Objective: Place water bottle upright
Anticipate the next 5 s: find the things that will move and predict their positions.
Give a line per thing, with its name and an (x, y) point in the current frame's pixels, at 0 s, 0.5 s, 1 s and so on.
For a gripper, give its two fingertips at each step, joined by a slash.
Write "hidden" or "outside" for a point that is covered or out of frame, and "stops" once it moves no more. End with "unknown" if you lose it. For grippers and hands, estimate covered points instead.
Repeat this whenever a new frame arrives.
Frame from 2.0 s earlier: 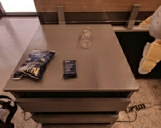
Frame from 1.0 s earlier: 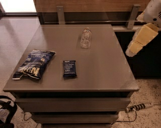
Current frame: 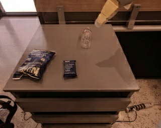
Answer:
robot gripper with yellow fingers: (97, 25)/(127, 8) (93, 22)/(125, 10) (91, 22)/(123, 11) (88, 24)/(121, 13) (85, 27)/(119, 16) (82, 30)/(116, 19) (78, 30)/(111, 22) (78, 30)/(109, 25) (77, 31)/(108, 27) (76, 32)/(105, 28) (75, 33)/(104, 29)

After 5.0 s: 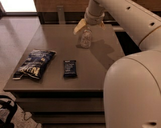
robot gripper with yellow fingers: (75, 33)/(104, 29) (75, 35)/(105, 32) (75, 37)/(105, 33) (74, 37)/(103, 33) (73, 37)/(102, 32) (73, 37)/(102, 33) (73, 38)/(101, 34) (73, 38)/(102, 34) (73, 39)/(102, 35) (73, 39)/(102, 35) (74, 40)/(102, 36)

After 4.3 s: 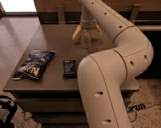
clear plastic water bottle: (86, 39) (86, 39) (86, 39) (86, 39) (89, 38) (88, 38) (88, 38) (88, 38) (88, 38) (95, 34) (101, 30)
robot gripper with yellow fingers: (73, 39)/(102, 35) (74, 40)/(102, 36) (74, 41)/(102, 37) (75, 42)/(101, 39) (78, 43)/(97, 40) (82, 42)/(94, 40) (83, 42)/(93, 40) (83, 42)/(93, 40) (83, 42)/(93, 40) (89, 37)/(100, 35) (95, 34)/(107, 33)

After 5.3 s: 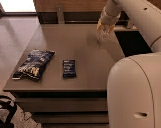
clear plastic water bottle: (104, 29) (108, 27) (110, 25) (110, 21) (110, 19) (109, 18) (107, 18) (105, 19) (105, 20) (104, 21) (104, 21)
robot gripper with yellow fingers: (98, 32)/(110, 31) (102, 30)/(114, 29) (103, 28)/(115, 26) (104, 25)/(113, 22) (104, 24)/(111, 20) (103, 24)/(109, 20) (101, 24)/(107, 20) (99, 25)/(105, 20) (99, 27)/(105, 22) stops

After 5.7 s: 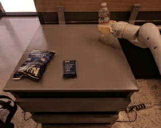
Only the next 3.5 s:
clear plastic water bottle: (104, 22) (103, 22) (103, 23) (101, 23) (99, 24) (100, 26) stops
robot gripper with yellow fingers: (99, 27)/(105, 22) (98, 28)/(105, 22) (97, 28)/(104, 22) (96, 28)/(103, 22) (94, 29)/(101, 23) (95, 30)/(102, 25) stops

